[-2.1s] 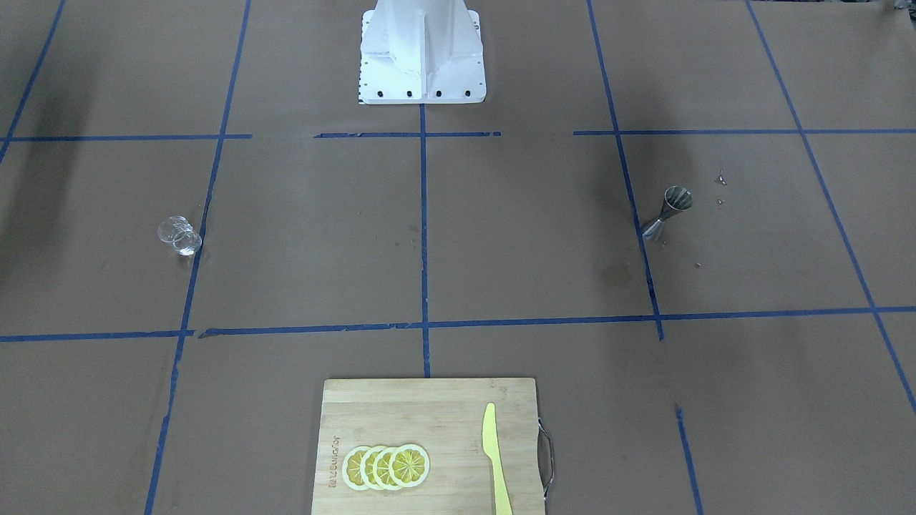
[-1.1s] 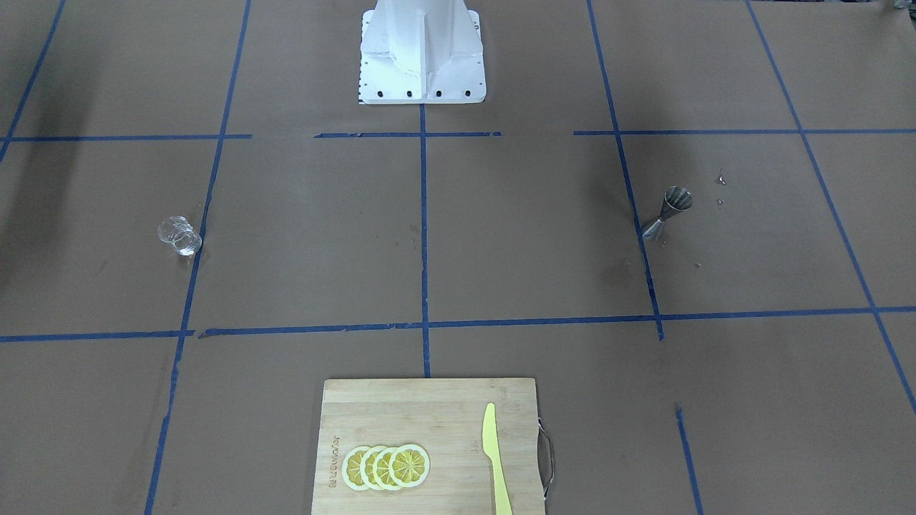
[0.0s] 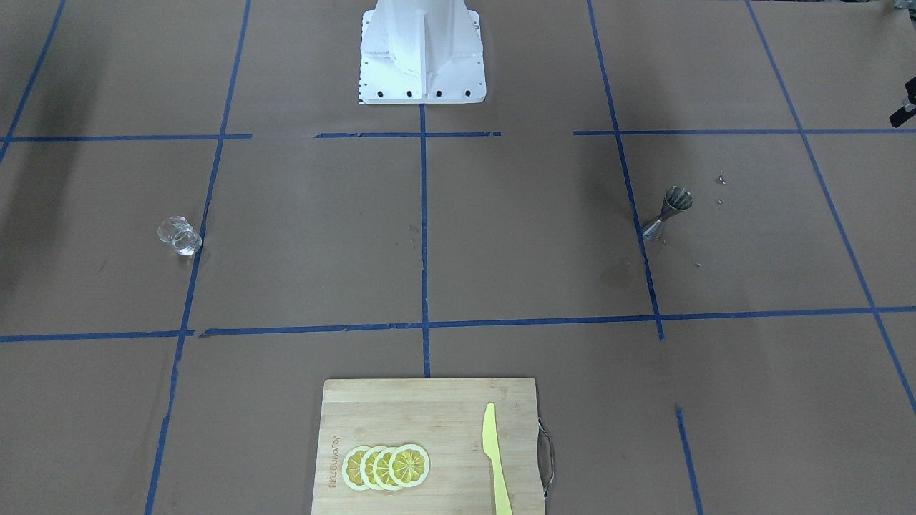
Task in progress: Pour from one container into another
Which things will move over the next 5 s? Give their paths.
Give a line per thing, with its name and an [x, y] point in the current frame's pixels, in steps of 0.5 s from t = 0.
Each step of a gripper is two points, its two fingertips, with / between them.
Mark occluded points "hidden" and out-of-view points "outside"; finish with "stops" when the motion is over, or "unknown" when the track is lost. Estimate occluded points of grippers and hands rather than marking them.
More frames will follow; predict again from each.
robot's left gripper: outside/[893, 125] outside/[894, 128] outside/[888, 136] [870, 172]/[822, 159] [783, 186]/[738, 171] [748, 192]/[698, 182] [732, 181]/[679, 176] [716, 182]/[665, 180] [704, 193]/[655, 193] [691, 205]/[644, 205] [684, 215]/[640, 216]

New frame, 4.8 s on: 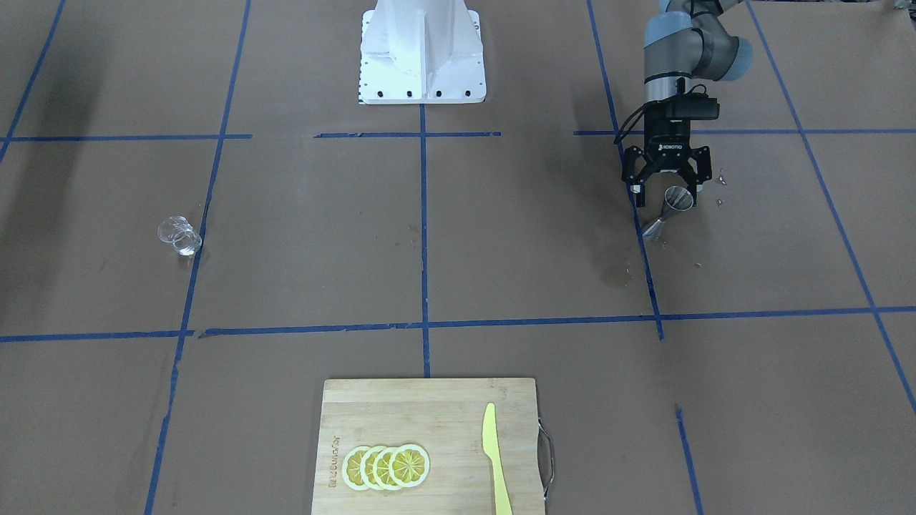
robot's left gripper: [686, 212]/[640, 213] [681, 218]/[641, 219] [676, 221]/[646, 221] [676, 221]/[646, 222] [668, 223]/[654, 223] [670, 223]/[659, 223] [674, 222]/[664, 222] [679, 220]/[669, 221] [677, 213]/[668, 213] [671, 211]/[661, 210] [664, 212]/[654, 212]

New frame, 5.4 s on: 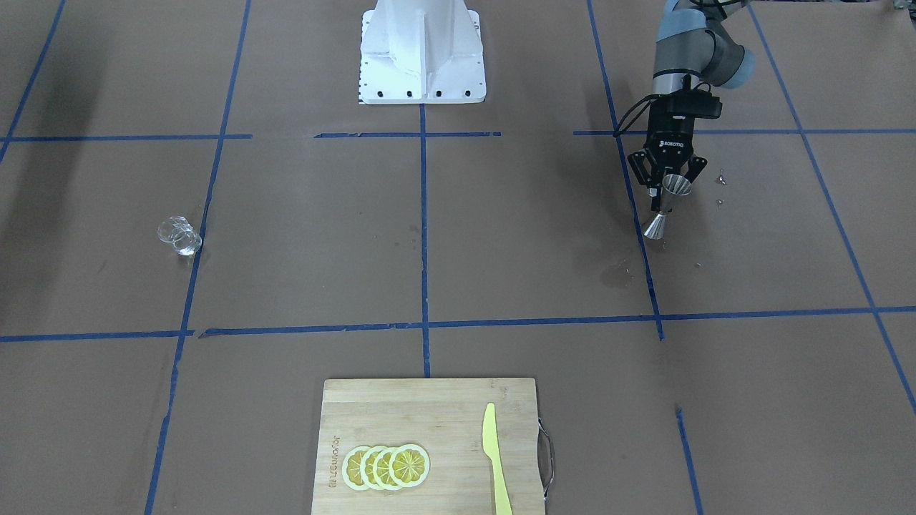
steel jigger: [666, 205] [668, 202] [662, 199] [655, 196] [631, 190] [595, 183] [564, 178] [543, 174] [534, 173] stops
robot's left gripper: [665, 213]/[656, 212] [668, 211]/[659, 210] [663, 208]/[654, 207] [659, 206]/[650, 204] [642, 196]/[633, 194] [603, 196]/[594, 193] [560, 189]/[551, 185] [542, 185]/[532, 181] [537, 185]/[527, 181] stops
robot's right gripper: outside outside outside outside outside outside outside outside [27, 179]/outside [96, 194]/[40, 207] [141, 191]/[86, 201]

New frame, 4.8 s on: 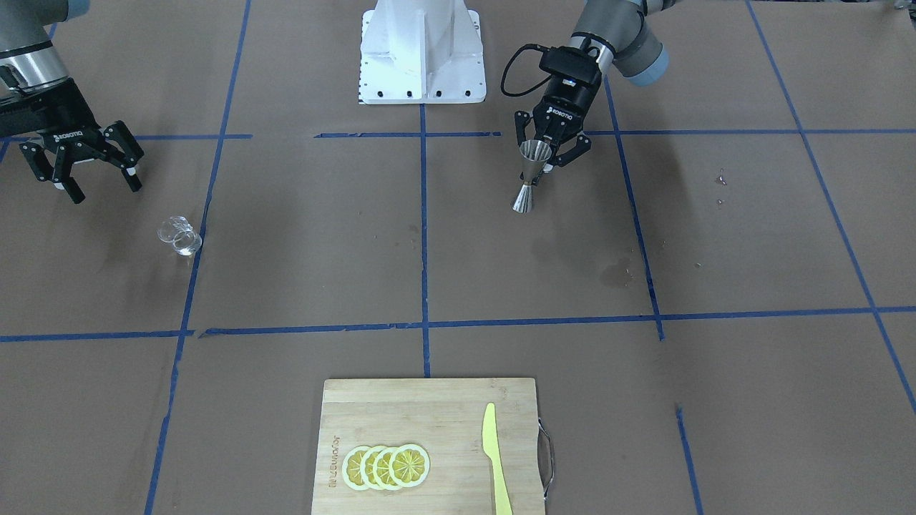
small clear glass cup: [180, 236] [180, 236] [180, 236] [180, 236] [180, 236] [180, 236] [180, 236] [180, 236] [181, 235] [189, 226] [213, 209]
robot's right gripper: [129, 194]/[74, 205] [163, 187]/[109, 196] [176, 185]/[119, 193] [196, 201]/[140, 204] [216, 211]/[162, 214] [214, 216]/[160, 219] [214, 231]/[161, 233] [209, 242]/[158, 243] [199, 249]/[160, 249] [197, 248]/[168, 248] [218, 226]/[186, 229]

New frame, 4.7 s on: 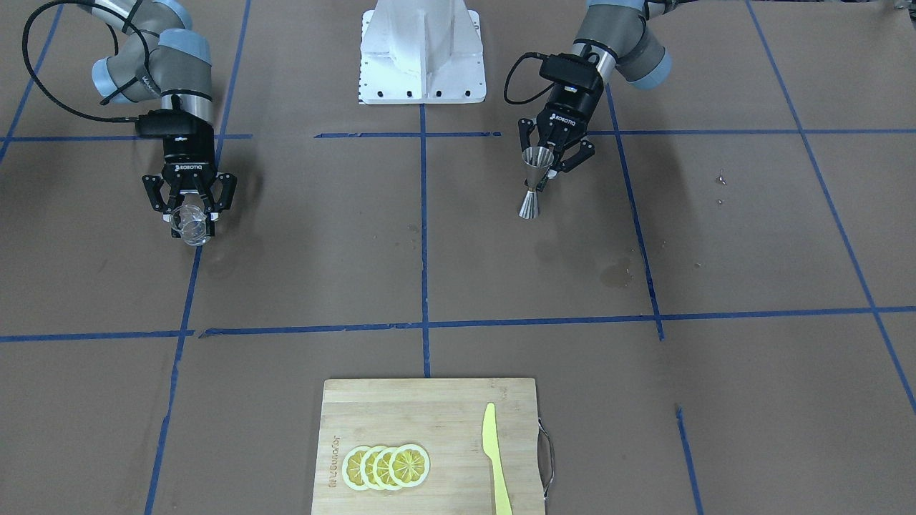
steel jigger: [534, 180] [503, 184] [472, 188] [445, 192] [436, 192] [429, 195] [422, 198] [417, 199] stops
small clear glass cup: [192, 223] [225, 201] [257, 180] [293, 159] [340, 142] [353, 140] [363, 139] [368, 139] [369, 141] stops
robot's left gripper: [538, 192]/[529, 188] [502, 192]/[494, 188] [469, 201]/[462, 196] [450, 203]/[442, 198] [441, 203]/[434, 197] [437, 204]/[430, 198] [426, 209]/[419, 203] [422, 211]/[415, 205] stops
robot's right gripper: [204, 242]/[173, 243] [225, 220]/[192, 223] [271, 203]/[237, 207] [310, 178]/[275, 182] [359, 162]/[324, 164] [373, 158]/[341, 158] [380, 158]/[350, 156] [381, 160]/[353, 157] [381, 164]/[354, 161] [378, 169]/[352, 165] [376, 171]/[352, 167]

